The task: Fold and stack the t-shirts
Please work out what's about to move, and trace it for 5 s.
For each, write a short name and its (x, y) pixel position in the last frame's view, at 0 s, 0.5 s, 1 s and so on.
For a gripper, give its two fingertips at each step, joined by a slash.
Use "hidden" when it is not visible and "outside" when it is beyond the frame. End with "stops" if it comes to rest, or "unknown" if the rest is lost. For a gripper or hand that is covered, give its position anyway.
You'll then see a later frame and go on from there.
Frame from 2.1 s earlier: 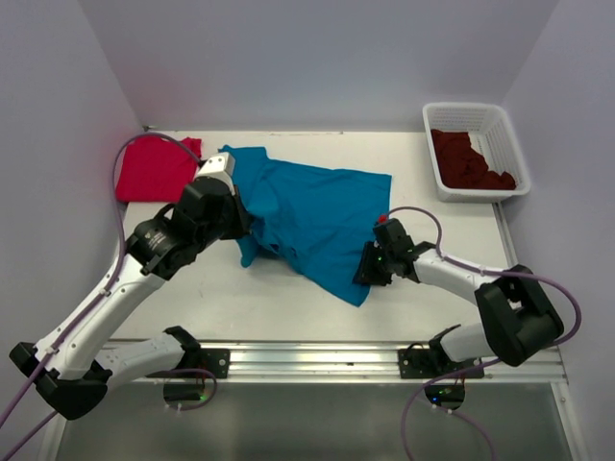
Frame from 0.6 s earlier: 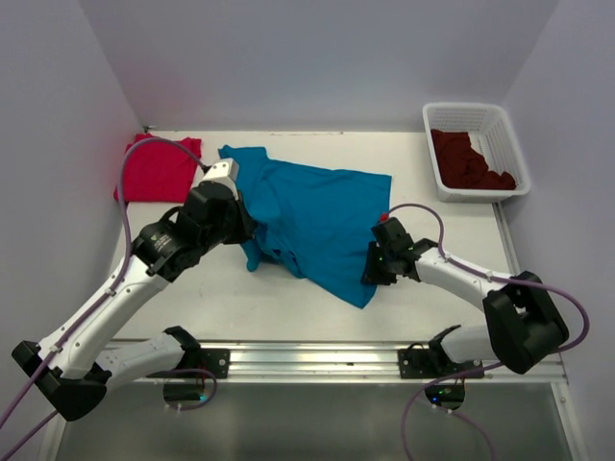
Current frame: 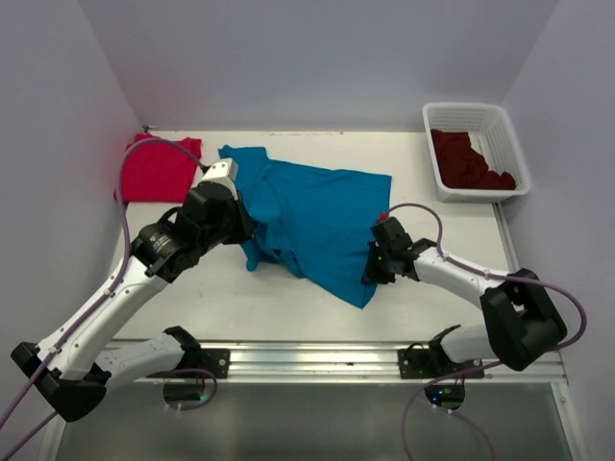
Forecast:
robot's right gripper: (362, 280)/(363, 280) (368, 275)/(368, 275) (385, 256)/(385, 256) (386, 242)/(386, 242) (384, 215)/(384, 215) (383, 225)/(401, 229) (386, 262)/(393, 264) (376, 265)/(382, 266) (381, 253)/(390, 255) (381, 263)/(390, 265) (379, 266)/(388, 269)

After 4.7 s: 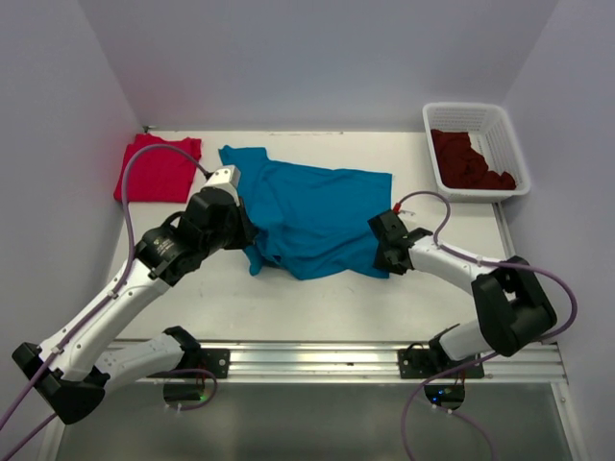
teal t-shirt: (310, 214) (310, 214) (310, 214) (311, 214) (311, 215) (308, 214) (298, 213) (285, 219) (288, 223) (298, 180) (313, 118)
robot's left gripper: (257, 230)/(257, 230) (256, 230)/(256, 230) (256, 230)/(256, 230) (256, 230)/(256, 230) (256, 230)/(256, 230) (251, 224)/(251, 224) (209, 186)/(209, 186) (159, 165)/(159, 165) (166, 156)/(166, 156) (210, 75)/(210, 75) (204, 63)/(204, 63)
robot's right gripper: (380, 266)/(390, 268) (381, 266)/(387, 268) (378, 257)/(387, 259) (380, 264)/(388, 266) (384, 265)/(384, 265) (396, 214)/(396, 214) (413, 204)/(413, 204) (445, 169)/(445, 169) (432, 151)/(432, 151) (413, 100)/(413, 100) (441, 82)/(441, 82)

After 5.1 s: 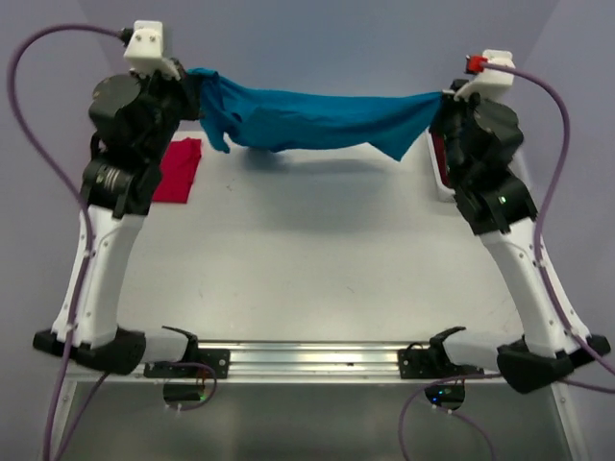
teal t-shirt: (312, 118) (311, 112) (310, 106) (304, 116) (282, 193) (300, 211) (305, 158) (313, 151) (311, 207) (303, 202) (289, 203)
robot's left gripper: (197, 72)/(197, 72) (74, 45)/(74, 45) (228, 67)/(228, 67) (163, 72)/(163, 72) (107, 78)/(107, 78) (227, 80)/(227, 80) (211, 71)/(211, 71) (223, 137)/(223, 137) (222, 169)/(222, 169) (200, 157)/(200, 157) (122, 117)/(122, 117)
robot's right gripper: (447, 90)/(447, 90) (541, 75)/(541, 75) (413, 91)/(413, 91) (477, 84)/(477, 84) (500, 101)/(500, 101) (409, 83)/(409, 83) (416, 88)/(416, 88) (421, 125)/(421, 125) (416, 173)/(416, 173) (433, 174)/(433, 174) (477, 148)/(477, 148)

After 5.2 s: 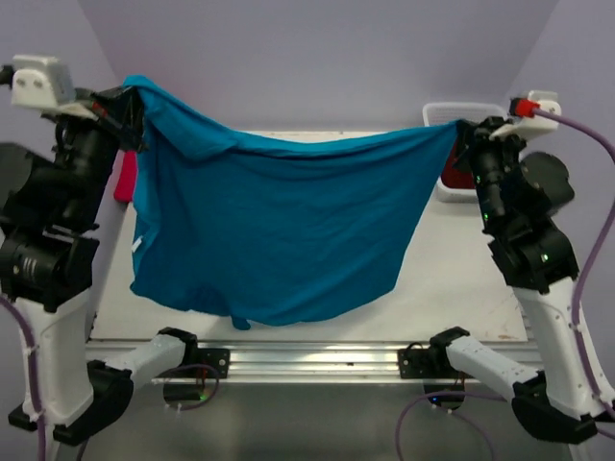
teal t-shirt: (279, 219) (304, 197) (317, 193) (333, 219) (307, 202) (300, 146) (297, 154) (296, 179) (301, 196) (306, 210) (307, 222)
robot's left gripper: (143, 79)/(143, 79) (241, 88)/(241, 88) (202, 23)/(202, 23) (181, 107)/(181, 107) (231, 87)/(231, 87) (238, 65)/(238, 65) (229, 88)/(229, 88) (243, 199)/(243, 199) (235, 252)/(235, 252) (235, 263)/(235, 263) (233, 286)/(233, 286)
robot's right gripper: (461, 118)/(461, 118) (396, 73)/(396, 73) (436, 64)/(436, 64) (455, 114)/(455, 114) (390, 88)/(390, 88) (396, 57)/(396, 57) (390, 104)/(390, 104) (381, 192)/(381, 192) (398, 237)/(398, 237) (408, 258)/(408, 258) (414, 269)/(414, 269)

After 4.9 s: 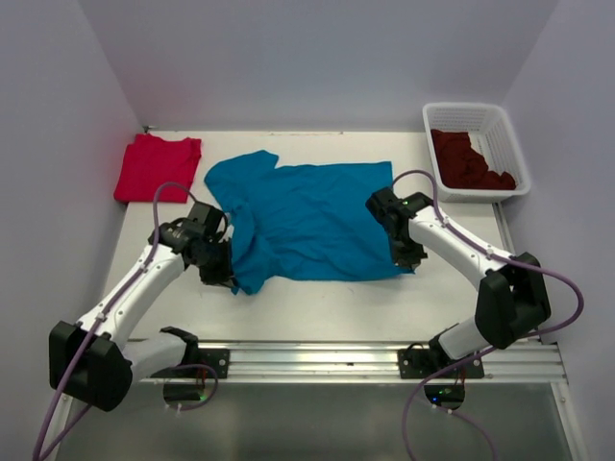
teal t-shirt: (307, 220) (308, 233) (309, 239) (309, 243) (309, 245) (307, 243) (302, 233) (310, 222) (320, 221) stops
robot's left gripper: (235, 285)/(235, 285) (223, 291)/(223, 291) (199, 289)/(234, 276) (234, 246)/(255, 241) (283, 202)/(285, 202) (258, 194)/(258, 194) (250, 182)/(250, 182) (262, 173)/(263, 172) (243, 163)/(268, 158) (246, 166)/(265, 165) (263, 217)/(282, 223)
robot's right gripper: (412, 268)/(412, 268) (419, 273)/(419, 273) (407, 268)/(440, 267) (396, 222)/(396, 222) (366, 204)/(366, 204) (376, 195)/(376, 195) (380, 191)/(380, 191) (399, 184)/(399, 184) (406, 183)/(406, 183) (392, 175)/(392, 175) (382, 202)/(382, 202)

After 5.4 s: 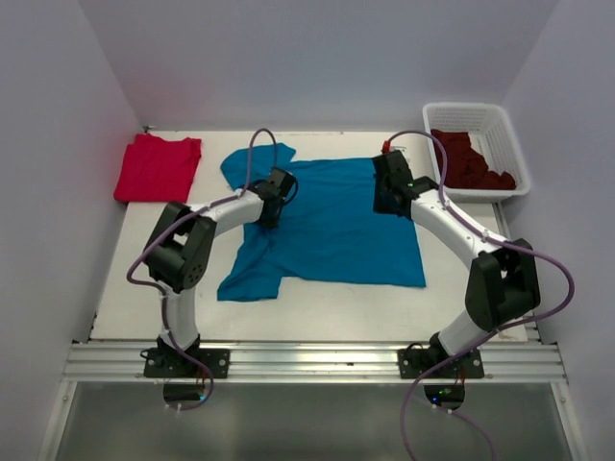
robot's left gripper: (260, 222)/(264, 223) (228, 216)/(239, 215) (226, 233)/(248, 233) (253, 229)/(272, 235) (262, 223)/(262, 223) (226, 229)/(231, 228) (218, 237)/(246, 224) (229, 226)/(258, 223) (212, 238)/(241, 230) (223, 229)/(223, 229) (228, 217)/(228, 217)
robot's right gripper: (383, 206)/(383, 206) (385, 211)/(385, 211) (385, 211)/(385, 211) (385, 213)/(385, 213) (385, 215)/(385, 215) (385, 217)/(385, 217) stops

